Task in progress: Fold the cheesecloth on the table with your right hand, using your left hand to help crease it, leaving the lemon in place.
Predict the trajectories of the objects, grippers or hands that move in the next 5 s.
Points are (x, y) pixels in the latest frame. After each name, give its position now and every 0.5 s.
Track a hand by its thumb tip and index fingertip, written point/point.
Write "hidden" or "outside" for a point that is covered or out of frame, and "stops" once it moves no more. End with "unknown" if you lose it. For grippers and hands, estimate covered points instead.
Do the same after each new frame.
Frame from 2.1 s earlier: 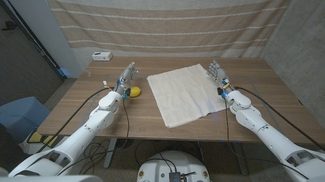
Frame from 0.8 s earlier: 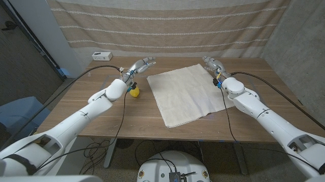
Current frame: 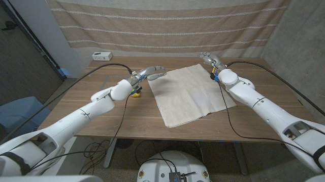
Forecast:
left robot hand: (166, 74)/(165, 68) (170, 79)/(170, 75) (172, 84)/(172, 81) (170, 87)/(172, 85) (169, 90)/(171, 89) (168, 92)/(171, 91) (168, 93)/(170, 93) (168, 94)/(171, 93) (169, 94)/(170, 93) (171, 94)/(169, 94) (172, 95)/(169, 94)
right robot hand: (204, 63)/(199, 56) (202, 62)/(197, 56) (201, 63)/(197, 59) (199, 64)/(195, 60) (197, 65)/(194, 62) (196, 67)/(193, 65) (196, 70)/(193, 69) (198, 72)/(196, 71) (201, 72)/(200, 69) (204, 70)/(204, 66) (197, 64)/(197, 60)

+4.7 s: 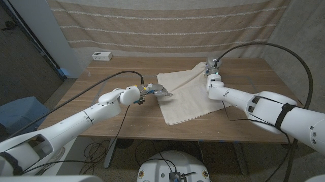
cream cheesecloth: (191, 94) (187, 91) (184, 91) (181, 91) (179, 93) stops
right robot hand: (205, 69)/(206, 65) (191, 62)/(190, 57) (178, 60)/(177, 56) (166, 62)/(164, 59) (160, 68)/(159, 64) (155, 73)/(153, 67) (150, 78)/(147, 70) (154, 72)/(151, 63) (165, 62)/(164, 53) (177, 60)/(180, 51) (190, 64)/(195, 55)

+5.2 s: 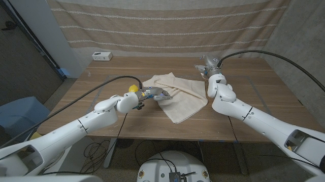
right robot hand: (194, 66)/(201, 57) (200, 73)/(205, 66) (200, 78)/(205, 74) (200, 83)/(204, 80) (200, 84)/(202, 83) (198, 84)/(200, 82) (196, 77)/(198, 75) (193, 70)/(195, 67) (189, 68)/(191, 66) (183, 69)/(185, 67) (177, 75)/(178, 71)

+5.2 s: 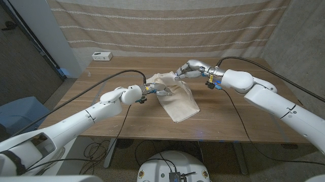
left robot hand: (172, 94)/(171, 93) (169, 93)/(168, 92) (168, 88)/(164, 87) (166, 79)/(163, 82) (165, 73)/(163, 78) (162, 73)/(162, 70) (156, 75)/(156, 66) (150, 77)/(150, 66) (149, 78)/(148, 68) (149, 81)/(150, 74) (149, 84)/(151, 82)
right robot hand: (175, 78)/(176, 74) (172, 91)/(172, 86) (173, 96)/(172, 92) (176, 102)/(175, 98) (178, 110)/(178, 105) (178, 109)/(178, 105) (179, 96)/(174, 92) (178, 79)/(173, 74) (178, 70)/(175, 65) (179, 67)/(176, 63) (181, 66)/(178, 62)

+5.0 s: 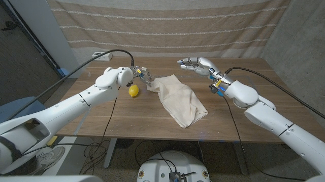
left robot hand: (149, 84)/(151, 82) (146, 84)/(149, 83) (144, 82)/(147, 81) (147, 74)/(150, 72) (153, 62)/(155, 59) (159, 62)/(161, 59) (155, 77)/(158, 74) (151, 85)/(155, 80) (148, 82)/(154, 70) (148, 75)/(151, 59) (149, 67)/(146, 53)
right robot hand: (181, 66)/(178, 62) (180, 66)/(177, 61) (180, 65)/(177, 61) (180, 65)/(177, 61) (181, 65)/(178, 61) (182, 64)/(179, 61) (181, 62)/(179, 59) (180, 60)/(178, 58) (180, 59)/(178, 57) (180, 61)/(178, 56) (181, 65)/(180, 54)

